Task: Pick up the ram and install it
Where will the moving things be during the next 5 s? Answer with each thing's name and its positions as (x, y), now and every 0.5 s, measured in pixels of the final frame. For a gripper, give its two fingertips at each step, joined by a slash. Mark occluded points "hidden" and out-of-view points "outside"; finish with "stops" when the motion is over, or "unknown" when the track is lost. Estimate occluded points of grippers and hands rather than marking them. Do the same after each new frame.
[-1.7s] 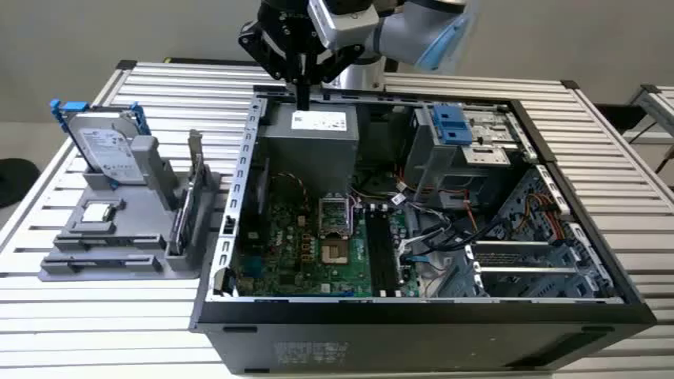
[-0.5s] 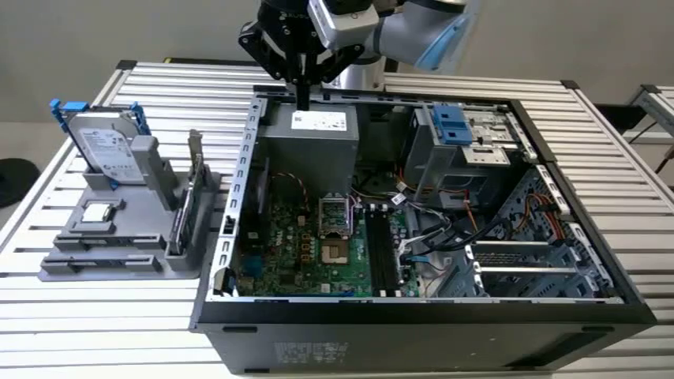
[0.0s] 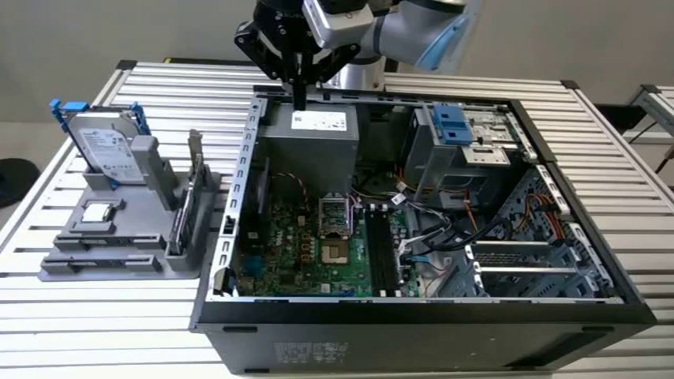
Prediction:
gripper: (302, 106)/(302, 106) (296, 106)/(296, 106) (290, 106)/(290, 106) (283, 106)/(283, 106) (277, 106)/(277, 106) (272, 105)/(272, 105) (267, 105)/(267, 105) (260, 105)/(260, 105) (249, 105)/(249, 105) (240, 105)/(240, 105) (232, 104)/(232, 104)

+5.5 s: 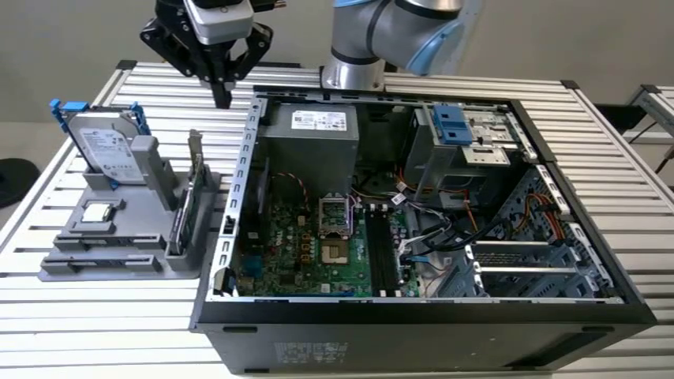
gripper: (225, 104)/(225, 104) (220, 104)/(220, 104) (214, 104)/(214, 104) (209, 104)/(209, 104) (204, 104)/(204, 104) (200, 104)/(200, 104) (195, 104)/(195, 104) (191, 103)/(191, 103) (187, 103)/(187, 103) (183, 103)/(183, 103) (178, 103)/(178, 103)

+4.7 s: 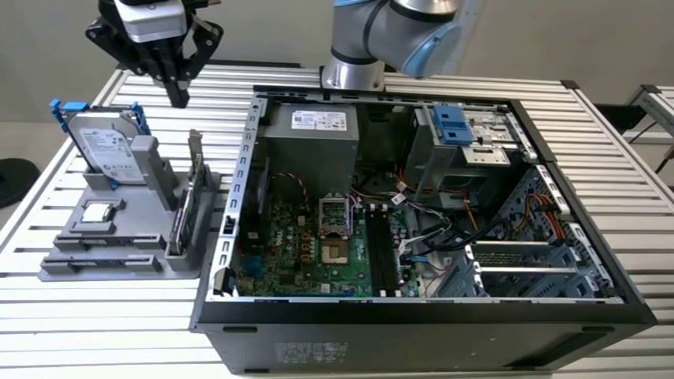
gripper: (181, 103)/(181, 103) (176, 103)/(176, 103) (171, 103)/(171, 103) (167, 103)/(167, 103) (163, 103)/(163, 103) (162, 103)/(162, 103) (160, 103)/(160, 103) (157, 103)/(157, 103) (151, 103)/(151, 103) (145, 103)/(145, 103) (138, 103)/(138, 103)

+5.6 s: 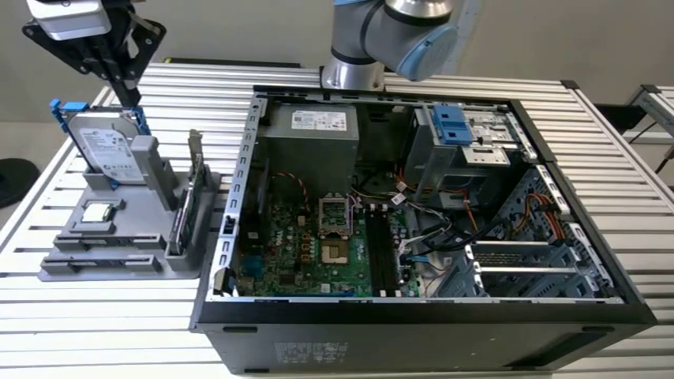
gripper: (131, 103)/(131, 103) (126, 103)/(126, 103) (119, 102)/(119, 102) (110, 102)/(110, 102) (100, 102)/(100, 102) (90, 102)/(90, 102) (82, 101)/(82, 101) (74, 101)/(74, 101) (72, 101)/(72, 101) (70, 104)/(70, 104) (67, 108)/(67, 108)

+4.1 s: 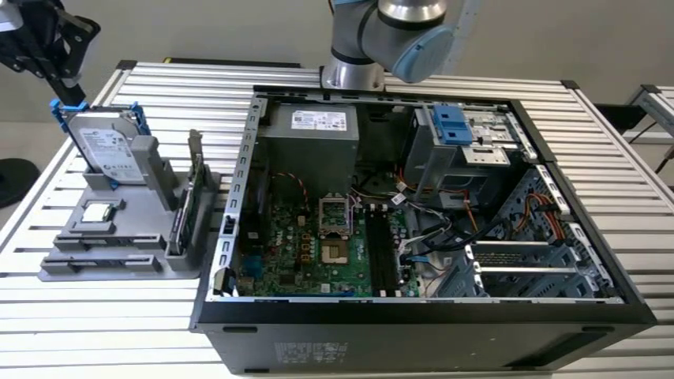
gripper: (72, 101)/(72, 101) (70, 105)/(70, 105) (67, 109)/(67, 109) (63, 114)/(63, 114) (58, 121)/(58, 121) (52, 129)/(52, 129) (45, 138)/(45, 138) (38, 147)/(38, 147) (34, 151)/(34, 151) stops

